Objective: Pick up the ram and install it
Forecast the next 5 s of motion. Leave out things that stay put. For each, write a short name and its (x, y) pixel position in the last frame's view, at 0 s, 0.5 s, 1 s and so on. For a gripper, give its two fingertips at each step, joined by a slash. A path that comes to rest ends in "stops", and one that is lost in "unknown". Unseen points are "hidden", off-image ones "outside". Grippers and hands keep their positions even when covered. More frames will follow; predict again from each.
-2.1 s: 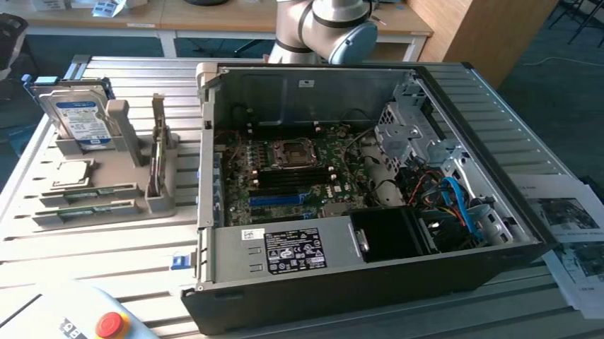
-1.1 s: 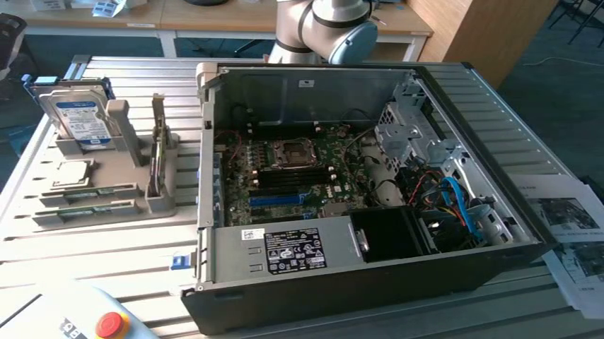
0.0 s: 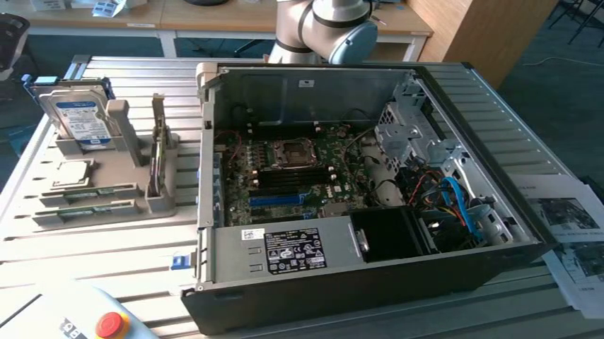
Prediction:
gripper: (11, 95)/(11, 95) (21, 95)/(20, 95) (27, 95)/(27, 95) (35, 95)/(34, 95) (41, 95)/(41, 95) (48, 96)/(48, 96) (54, 96)/(54, 96) (55, 95)/(55, 95) (57, 92)/(57, 92) stops

